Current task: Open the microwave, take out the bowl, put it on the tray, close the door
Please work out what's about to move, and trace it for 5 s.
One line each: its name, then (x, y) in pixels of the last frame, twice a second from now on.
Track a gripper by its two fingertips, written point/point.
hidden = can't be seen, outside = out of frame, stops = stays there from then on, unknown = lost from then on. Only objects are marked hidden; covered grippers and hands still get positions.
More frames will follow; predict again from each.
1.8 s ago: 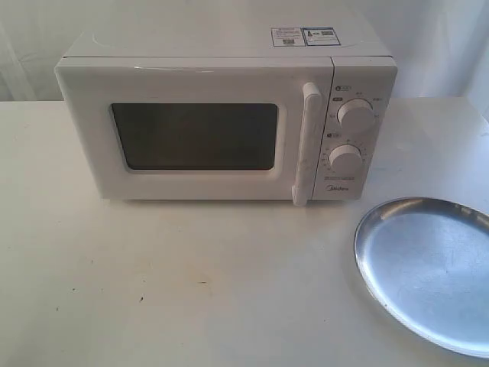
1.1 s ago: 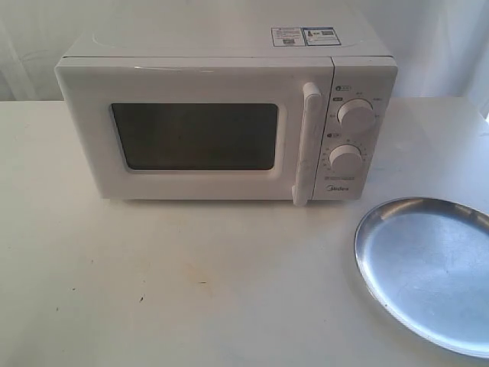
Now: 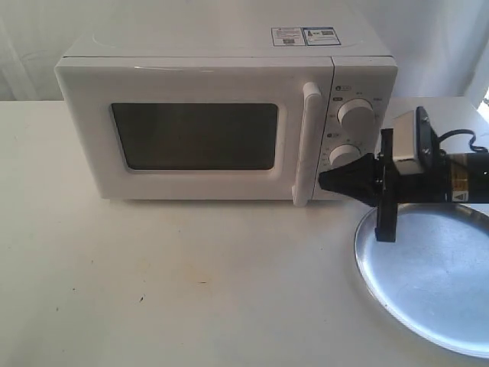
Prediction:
white microwave door: (197, 128) (197, 128) (196, 128) (194, 137) (194, 143) (196, 142) (197, 146) (193, 158) (184, 176) (182, 177) (155, 205)
black robot gripper: (319, 183)/(321, 177) (320, 164)/(325, 150) (294, 172)/(308, 145) (269, 187)/(278, 166) (262, 191)/(265, 180) (256, 215)/(269, 183) (265, 205)/(282, 180) (275, 185)/(275, 173) (281, 212)/(280, 200) (372, 109)/(374, 73) (230, 155)/(229, 145)

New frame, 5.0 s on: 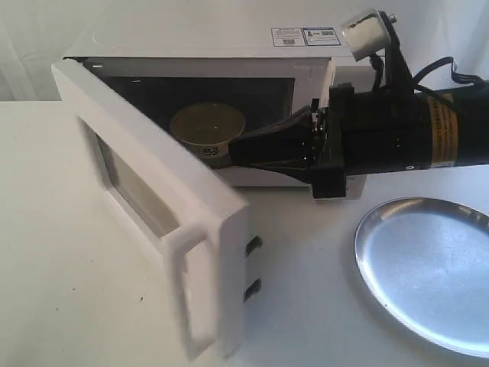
white microwave door: (155, 205) (47, 218) (49, 219) (49, 219) (48, 219) (48, 219) (47, 219) (47, 219) (47, 219) (52, 222) (59, 226)
cream patterned bowl: (208, 131) (208, 131) (208, 131) (206, 122) (265, 153) (323, 185) (370, 209) hidden hidden hidden hidden
black robot gripper: (230, 155)/(229, 145) (225, 142)/(224, 135) (174, 154)/(200, 135) (188, 158)/(200, 142) (245, 185)/(256, 170) (302, 212)/(312, 198) (349, 233)/(358, 220) (356, 233)/(367, 217) (363, 233)/(376, 215) (272, 230)/(286, 211) (117, 225)/(130, 206)

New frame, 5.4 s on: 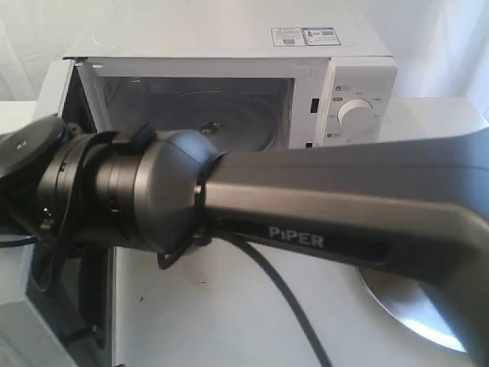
white microwave door: (65, 229) (128, 204) (197, 128) stops
black robot gripper: (4, 222)/(15, 203) (68, 193)/(80, 176) (157, 149)/(168, 138) outside outside outside outside outside outside outside outside

